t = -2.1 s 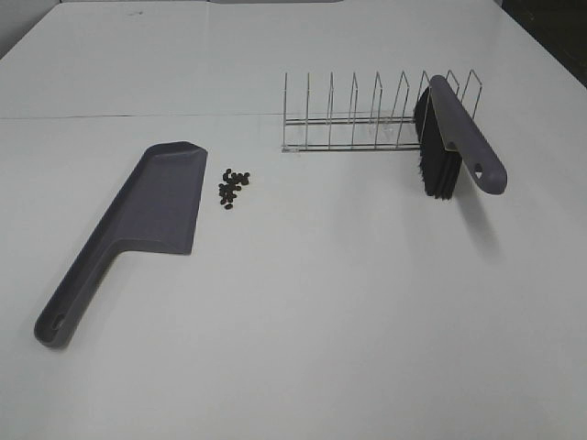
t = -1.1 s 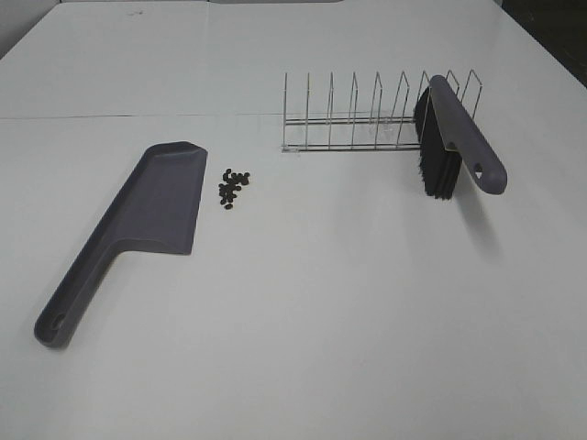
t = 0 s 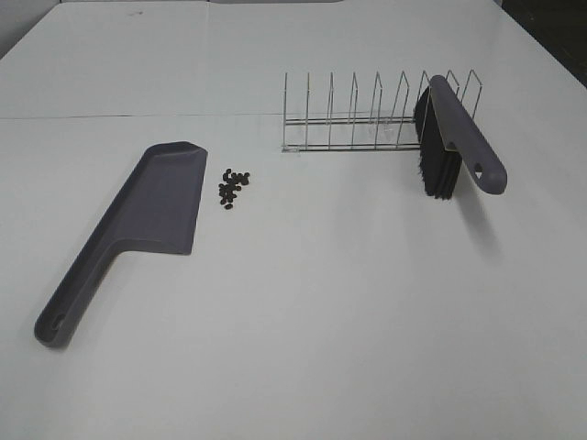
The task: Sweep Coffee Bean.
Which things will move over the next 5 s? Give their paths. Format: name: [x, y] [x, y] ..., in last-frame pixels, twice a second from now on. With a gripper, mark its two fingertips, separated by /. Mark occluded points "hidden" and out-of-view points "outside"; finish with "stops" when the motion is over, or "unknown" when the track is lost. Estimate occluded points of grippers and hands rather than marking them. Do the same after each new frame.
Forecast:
left gripper: outside outside outside outside outside outside outside [9, 240]/[79, 240] [24, 268]/[91, 269] [39, 283]/[100, 285] [50, 282]/[97, 285]

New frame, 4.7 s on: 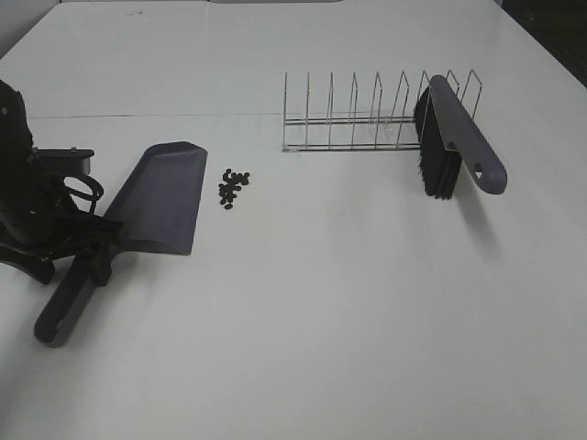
gray dustpan: [134, 227] [122, 225] [114, 197] [112, 189] [112, 190] [112, 190] stops
gray brush with black bristles: [454, 139] [454, 139] [454, 139] [454, 139] [454, 139] [454, 139] [454, 139] [454, 139] [463, 138] [475, 112] [495, 32]
left gripper: [46, 283]/[103, 285] [54, 282]/[92, 284] [51, 255]/[86, 257] [50, 247]/[84, 248] stops
right gripper: outside outside outside outside outside [477, 11]/[535, 16] [446, 45]/[500, 50] [431, 88]/[480, 92] [435, 114]/[473, 113] [445, 101]/[477, 97] [466, 16]/[498, 11]

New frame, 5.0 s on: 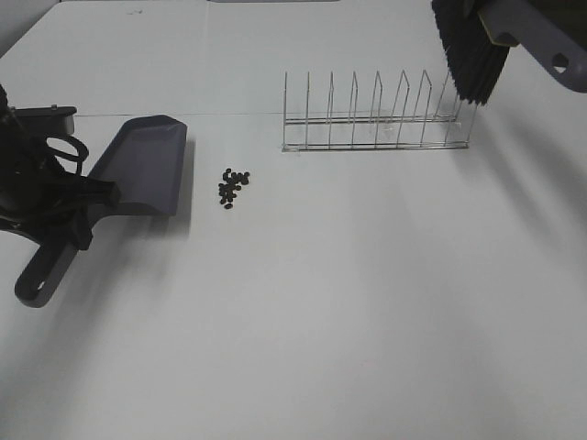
gray dustpan: [113, 194] [124, 202] [134, 229] [141, 232] stops
gray brush with black bristles: [495, 32] [486, 16] [417, 119] [367, 177] [295, 218] [241, 199] [268, 159] [294, 164] [274, 192] [287, 171] [293, 160]
coffee beans: [232, 186] [232, 186] [232, 186] [232, 186] hidden [169, 201] [172, 198] [174, 196] [170, 197] [163, 201] [156, 204]
left gripper: [50, 247]/[84, 249] [59, 252]/[94, 254] [70, 284]/[105, 287] [77, 290]/[112, 293] stops
right gripper: [466, 16]/[498, 11] outside [371, 104]/[405, 98] [324, 163]/[355, 157] [252, 205]/[283, 199] [197, 187]/[228, 180] [226, 148]/[257, 141] [252, 153]/[283, 147] [230, 181]/[261, 174] [245, 162]/[275, 155] [251, 151]/[282, 144]

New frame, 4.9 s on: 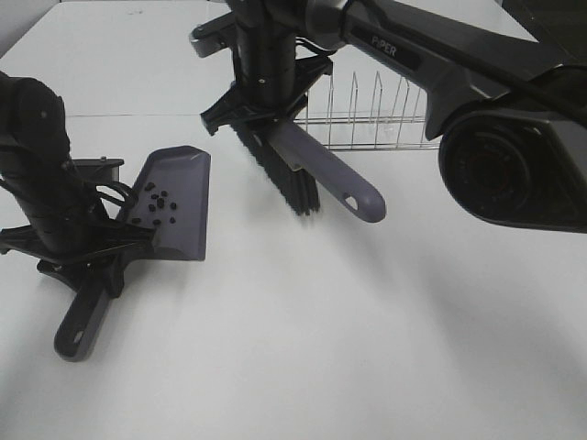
gray brush with black bristles: [298, 154] [257, 200] [243, 192] [244, 156] [295, 88] [434, 36] [459, 72] [476, 114] [489, 151] [476, 151] [470, 141]
right gripper: [257, 146]/[288, 138] [215, 184]/[245, 177] [202, 174]/[233, 167] [204, 139]/[236, 132] [257, 69]/[289, 61] outside outside outside [455, 141]/[488, 134] [446, 139]/[478, 132] [444, 123]/[476, 118]

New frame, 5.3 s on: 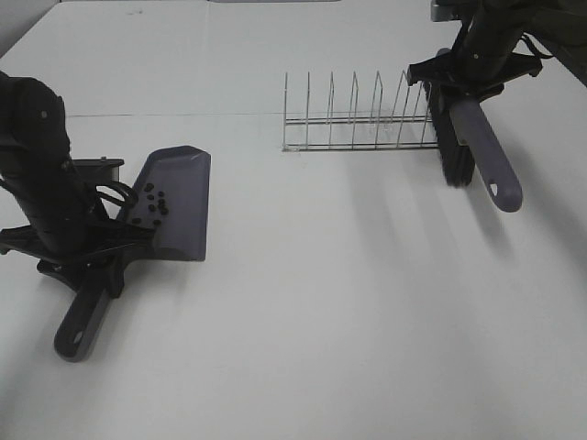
gray dustpan: [144, 234] [151, 232] [158, 230] [176, 218] [193, 219] [203, 221] [204, 225] stops
coffee beans: [152, 205] [158, 204] [163, 202] [178, 191] [194, 193] [204, 197] [206, 204] stops
left gripper: [80, 292]/[116, 296] [88, 290]/[123, 293] [96, 287]/[131, 291] [115, 275]/[150, 279] [133, 274]/[168, 278] [141, 266]/[177, 268] [137, 248]/[174, 247] [67, 187]/[111, 189] [7, 138]/[59, 141] outside outside
right gripper: [443, 114]/[475, 110] [444, 95]/[485, 93] [445, 77]/[495, 76] [446, 70]/[502, 68] [450, 79]/[506, 77] [456, 78]/[515, 75] [467, 63]/[529, 61] outside outside outside outside

